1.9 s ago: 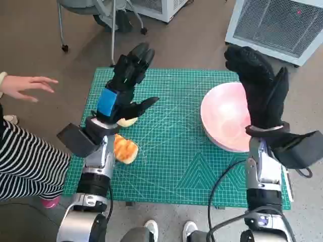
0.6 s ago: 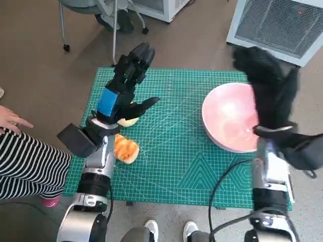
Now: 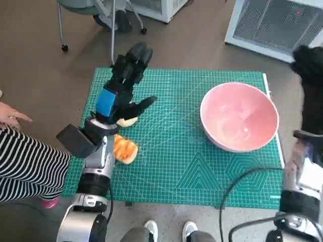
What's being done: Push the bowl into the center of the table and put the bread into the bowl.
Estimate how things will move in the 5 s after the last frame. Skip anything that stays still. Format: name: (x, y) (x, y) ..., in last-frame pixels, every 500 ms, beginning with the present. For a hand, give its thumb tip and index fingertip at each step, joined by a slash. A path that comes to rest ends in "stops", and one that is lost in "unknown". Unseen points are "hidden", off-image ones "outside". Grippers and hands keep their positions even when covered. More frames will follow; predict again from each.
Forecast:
pink bowl: (239, 117) (239, 117) (239, 117) (239, 117) (227, 120) (215, 121) (199, 121) (188, 120) stops
left robot hand: (156, 98)/(151, 50) (156, 99)/(150, 52) (155, 98)/(149, 51) (153, 98)/(147, 51) (149, 99)/(142, 53) (144, 99)/(137, 53) (143, 99)/(134, 52) (142, 100)/(133, 55) (141, 101)/(132, 55) (146, 101)/(139, 55) (155, 100)/(150, 50)
right robot hand: (322, 68)/(312, 49) (322, 83)/(322, 67) (322, 88)/(316, 75) (321, 90)/(294, 83) (299, 89)/(274, 83) (282, 85)/(257, 81) (270, 79)/(244, 74) (262, 74)/(235, 68) (267, 63)/(240, 57) (274, 61)/(242, 50) (276, 72)/(235, 54)
human hand: (20, 129)/(32, 120) (18, 128)/(30, 120) (18, 126)/(21, 117) (13, 120)/(16, 109) (12, 119)/(15, 109) (10, 121)/(14, 114) (11, 125)/(15, 118) (12, 127)/(17, 120) (13, 128)/(19, 121) (11, 128)/(18, 122) (12, 128)/(15, 121)

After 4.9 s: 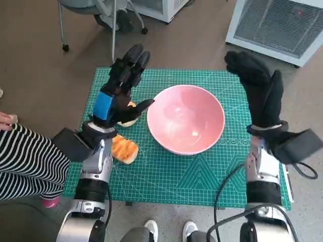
long striped bread: (119, 146) (119, 146) (119, 146) (119, 146) (119, 146) (119, 146) (119, 146) (119, 146) (119, 146) (117, 143) (115, 140)
left robot hand: (153, 100)/(148, 52) (161, 97)/(159, 42) (157, 101)/(160, 43) (121, 106)/(130, 51) (113, 121)/(128, 73) (112, 138)/(134, 98) (111, 156)/(140, 123) (112, 160)/(141, 133) (114, 161)/(140, 139) (113, 157)/(138, 137) (112, 153)/(136, 136)
right robot hand: (278, 71)/(237, 53) (270, 77)/(225, 57) (268, 75)/(223, 57) (269, 76)/(224, 57) (269, 76)/(224, 57) (269, 76)/(223, 57) (269, 76)/(223, 57) (271, 76)/(224, 57) stops
human hand: (12, 129)/(15, 121) (12, 128)/(14, 120) (9, 129)/(9, 122) (4, 124)/(7, 117) (5, 125)/(8, 117) (7, 127)/(9, 119) (10, 128)/(10, 121) (10, 129)/(10, 121) (10, 129)/(9, 122) stops

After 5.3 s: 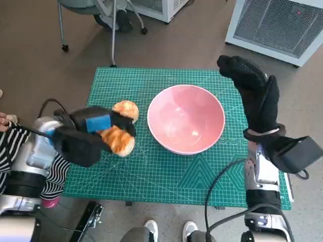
long striped bread: (115, 139) (122, 121) (169, 94) (179, 104) (188, 114) (189, 122) (187, 128) stops
left robot hand: (111, 151)/(134, 135) (118, 135)/(142, 116) (163, 111)/(193, 89) (172, 117)/(200, 99) (181, 123)/(207, 110) (177, 120)/(210, 99) (158, 107)/(196, 69) (135, 100)/(169, 54) (124, 103)/(154, 59) (118, 112)/(145, 73) (118, 122)/(142, 87)
right robot hand: (273, 77)/(226, 57) (275, 77)/(228, 58) (278, 78)/(230, 58) (284, 79)/(234, 58) (290, 80)/(239, 58) (293, 81)/(241, 58) (293, 81)/(242, 58) (292, 81)/(241, 59) stops

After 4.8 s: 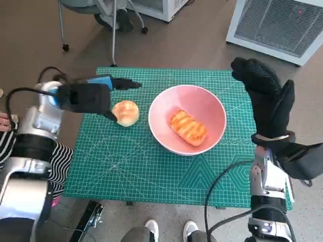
round bread bun: (125, 113) (125, 113) (125, 113) (124, 114) (119, 120) (117, 120) (119, 115) (122, 103) (129, 85) (144, 78) (167, 85)
left robot hand: (117, 120)/(141, 85) (121, 124)/(142, 92) (123, 125)/(142, 99) (124, 125)/(138, 107) (118, 121)/(132, 110) (117, 120)/(131, 110) (117, 115)/(133, 105) (119, 106)/(135, 93) (126, 92)/(142, 76) (140, 88)/(157, 70) (162, 95)/(181, 78)
human hand: (10, 129)/(11, 122) (9, 130)/(9, 123) (9, 131)/(8, 124) (9, 131)/(8, 124) (7, 131)/(8, 124) (6, 131)/(8, 124) (3, 131)/(5, 126) (2, 131)/(4, 128) (2, 131)/(4, 128) (3, 130)/(5, 126) (5, 129)/(4, 122)

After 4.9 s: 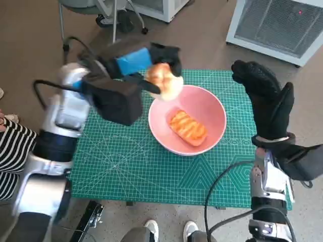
round bread bun: (165, 82) (177, 97) (183, 107) (187, 109) stops
left robot hand: (159, 92)/(178, 75) (171, 105)/(191, 90) (175, 114)/(204, 88) (170, 111)/(202, 69) (167, 97)/(178, 34) (166, 90)/(166, 26) (162, 90)/(160, 32) (160, 91)/(159, 35) (159, 93)/(159, 37) (157, 94)/(159, 39) (156, 96)/(159, 41)
right robot hand: (290, 83)/(240, 62) (294, 84)/(243, 62) (298, 84)/(247, 61) (303, 82)/(250, 58) (310, 71)/(254, 46) (310, 64)/(253, 37) (305, 63)/(251, 37) (300, 65)/(249, 39) (297, 66)/(247, 41) (295, 67)/(245, 42) (292, 69)/(242, 44)
human hand: (5, 129)/(4, 122) outside outside outside (5, 128)/(3, 119) outside (1, 131)/(3, 128) (1, 131)/(3, 128) (2, 131)/(3, 127) (2, 132)/(2, 126) (3, 132)/(2, 124)

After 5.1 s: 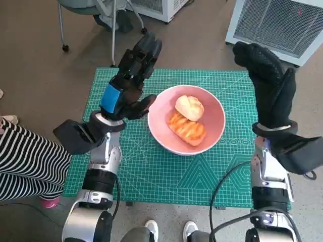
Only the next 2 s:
left robot hand: (155, 96)/(159, 42) (150, 96)/(154, 41) (145, 96)/(149, 39) (143, 96)/(146, 39) (143, 96)/(145, 40)
right robot hand: (291, 69)/(242, 44) (288, 69)/(239, 44) (286, 69)/(236, 43) (285, 68)/(235, 44) (281, 69)/(233, 45)
human hand: (3, 132)/(2, 124) (3, 133)/(2, 124) (4, 135)/(3, 124) (2, 139)/(1, 126) (3, 138)/(2, 125)

